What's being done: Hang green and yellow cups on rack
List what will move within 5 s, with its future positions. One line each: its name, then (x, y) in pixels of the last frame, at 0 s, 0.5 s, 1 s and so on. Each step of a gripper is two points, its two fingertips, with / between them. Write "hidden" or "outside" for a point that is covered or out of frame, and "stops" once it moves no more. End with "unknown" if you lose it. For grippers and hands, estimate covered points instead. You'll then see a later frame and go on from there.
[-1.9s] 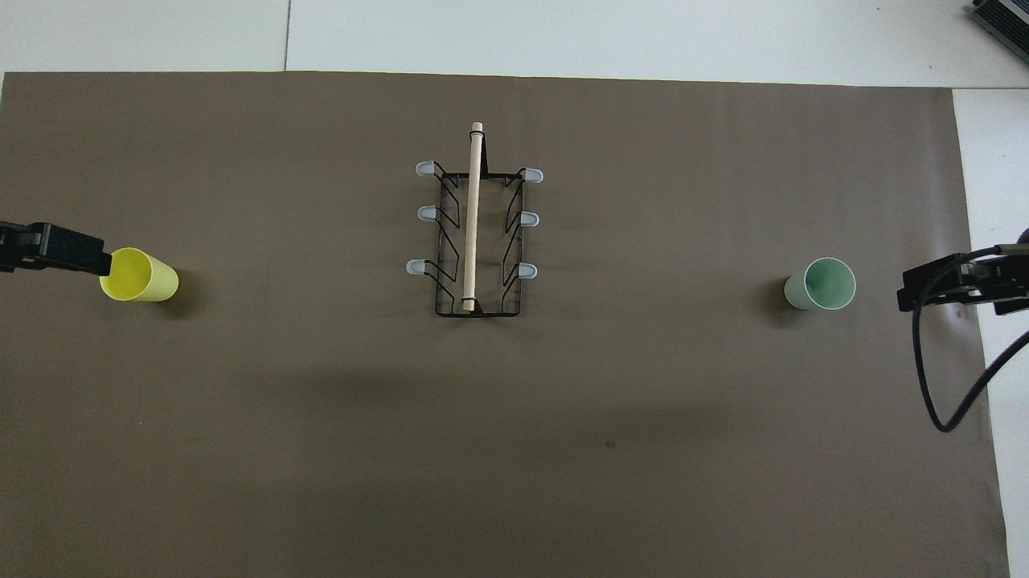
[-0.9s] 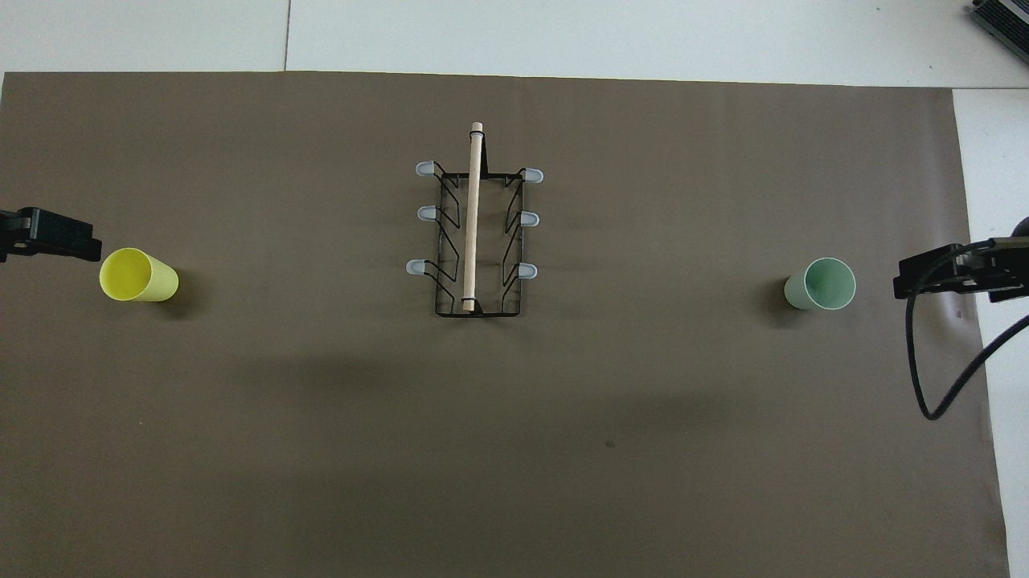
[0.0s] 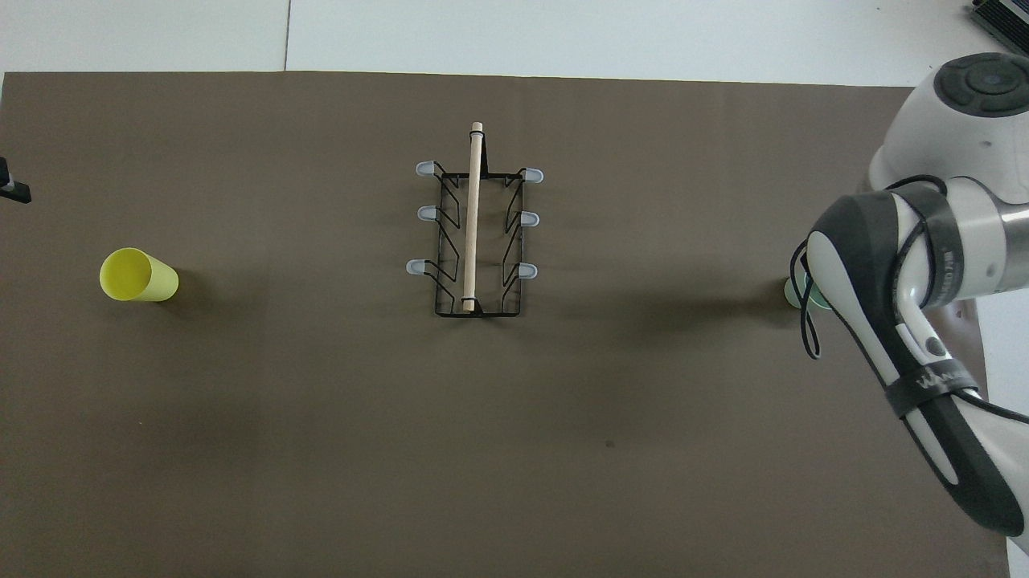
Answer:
green cup: (822, 284) (822, 284) (822, 284) (822, 284) (822, 284) (822, 284) (822, 284) (822, 286) hidden (781, 275) (748, 229)
robot's left gripper: (16, 198)/outside (28, 219)/outside (44, 247)/(42, 308) (59, 269)/(74, 326) (66, 278)/(87, 331) (90, 270)/(113, 319) (123, 267)/(150, 314) (138, 266)/(167, 309) (137, 257)/(168, 300) (146, 250)/(179, 292) (156, 253)/(178, 281)
robot's right gripper: (881, 242)/(820, 276) (828, 234)/(807, 291) (794, 252)/(800, 310) (788, 259)/(805, 313) (791, 260)/(811, 313) (801, 257)/(821, 310) (811, 261)/(825, 304) (814, 264)/(818, 304) (812, 256)/(799, 298) (781, 244)/(759, 283) (759, 220)/(731, 255)

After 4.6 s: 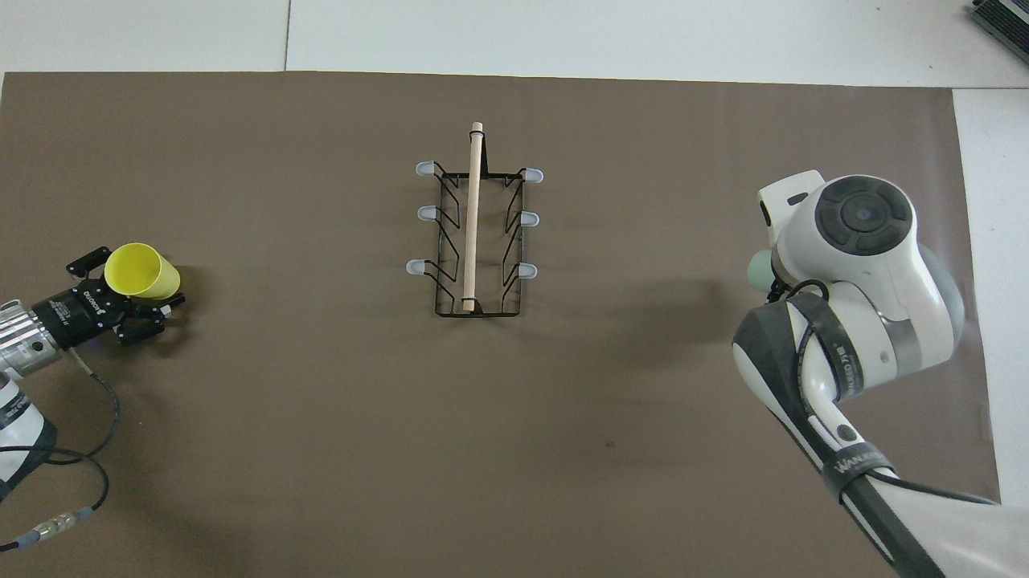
yellow cup: (141, 271) (134, 263) (96, 236) (65, 231) (35, 228) (28, 230) (36, 234) (44, 239) (76, 234) (113, 228) (153, 220)
green cup: (781, 275) (739, 218) (670, 186) (660, 187) stops
robot's left gripper: (146, 250)/(179, 292) (153, 250)/(175, 278) (113, 218)/(138, 250) (64, 204)/(88, 242) (33, 199)/(55, 243) (31, 203)/(49, 249) (39, 209)/(49, 257) (49, 209)/(51, 258) (70, 201)/(64, 252) (109, 193)/(99, 243) (129, 183)/(118, 234)
robot's right gripper: (778, 240)/(754, 278) (750, 210)/(720, 243) (675, 178)/(642, 204) (664, 181)/(632, 207) stops

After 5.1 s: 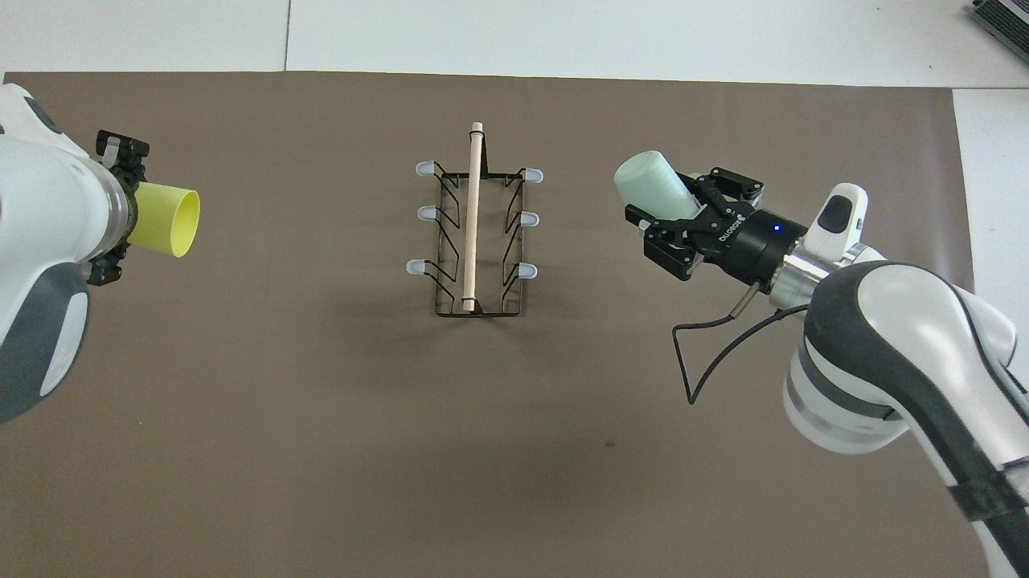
yellow cup: (159, 218) (212, 222) (236, 237) (207, 244) (206, 248) (206, 251) (213, 256) (235, 263) (264, 271) (271, 267) (283, 265)
green cup: (658, 189) (683, 204) (626, 218) (597, 225) (573, 241) (549, 258) (533, 268) (531, 267) (534, 263) (531, 266) (526, 270)
robot's left gripper: (135, 182)/(124, 233) (186, 188)/(175, 239) (204, 201)/(189, 252) (202, 208)/(185, 258) (202, 212)/(185, 261) (199, 212)/(181, 262) (213, 218)/(196, 268) (237, 232)/(219, 280) (265, 239)/(247, 286) (272, 234)/(254, 280) (291, 234)/(271, 279)
robot's right gripper: (662, 179)/(629, 211) (690, 188)/(658, 226) (632, 206)/(598, 238) (593, 215)/(555, 243) (561, 237)/(526, 268) (544, 249)/(512, 282) (532, 253)/(503, 287) (534, 249)/(505, 284) (538, 242)/(509, 278) (535, 244)/(506, 280) (528, 251)/(500, 286)

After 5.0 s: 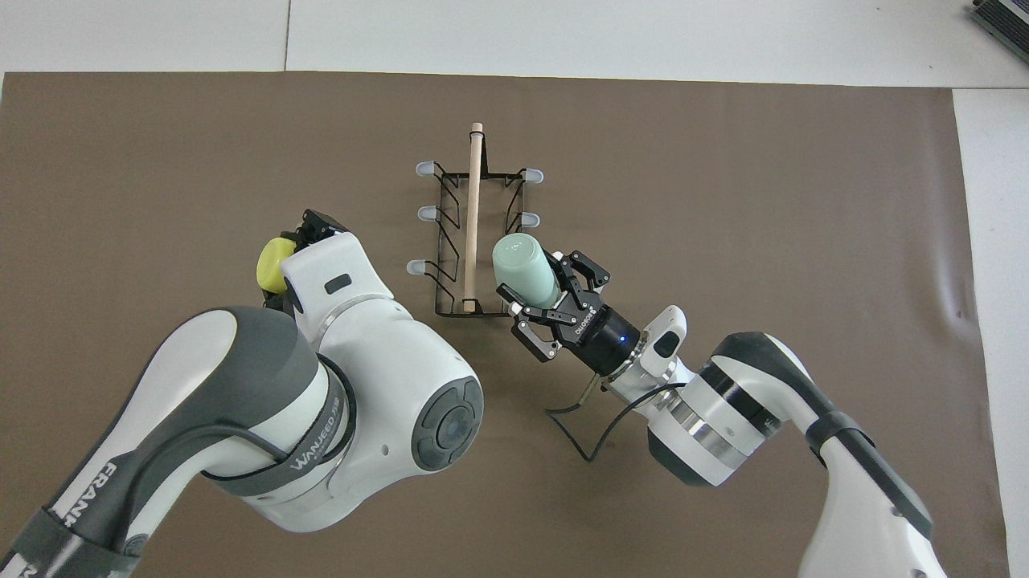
yellow cup: (283, 265) (302, 265) (338, 260) (367, 259) (397, 268) (410, 271) (416, 272) (419, 274) (421, 275) hidden (423, 278)
robot's left gripper: (291, 234)/(271, 279) (311, 231)/(287, 272) (344, 225)/(314, 261) (378, 226)/(344, 255) (402, 233)/(371, 263) (411, 238)/(380, 267) (421, 239)/(384, 276) (436, 228)/(388, 273) (429, 226)/(378, 273) (386, 208)/(327, 249) (331, 192)/(266, 228)
robot's right gripper: (528, 251)/(500, 287) (533, 254)/(500, 294) (594, 226)/(552, 272) (695, 203)/(651, 252) (789, 199)/(751, 254) (876, 188)/(840, 247) (930, 189)/(886, 245) (901, 194)/(845, 243) (875, 237)/(807, 271) (900, 276)/(818, 288) (1016, 302)/(925, 302)

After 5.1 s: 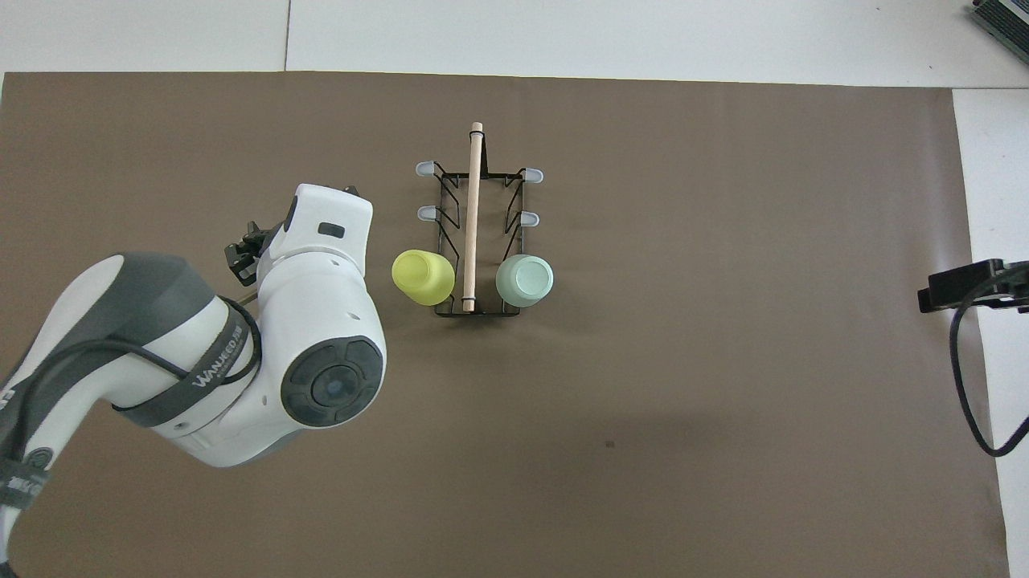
robot's left gripper: (324, 192)/(257, 226) (243, 193)/(163, 213) (181, 220)/(96, 224) (97, 231)/(2, 226) (91, 252)/outside (102, 251)/(9, 243) (106, 257)/(13, 248) (99, 260)/(5, 252) (99, 261)/(5, 253) (99, 262)/(6, 253) (112, 261)/(19, 251)
robot's right gripper: (1017, 302)/(927, 301) (1003, 304)/(914, 304) (998, 306)/(910, 308) (989, 299)/(903, 301) (988, 299)/(902, 301) (988, 299)/(901, 301) (987, 299)/(901, 301) (981, 298)/(895, 301) (978, 298)/(892, 301) (978, 298)/(892, 302) (883, 295)/(802, 301)

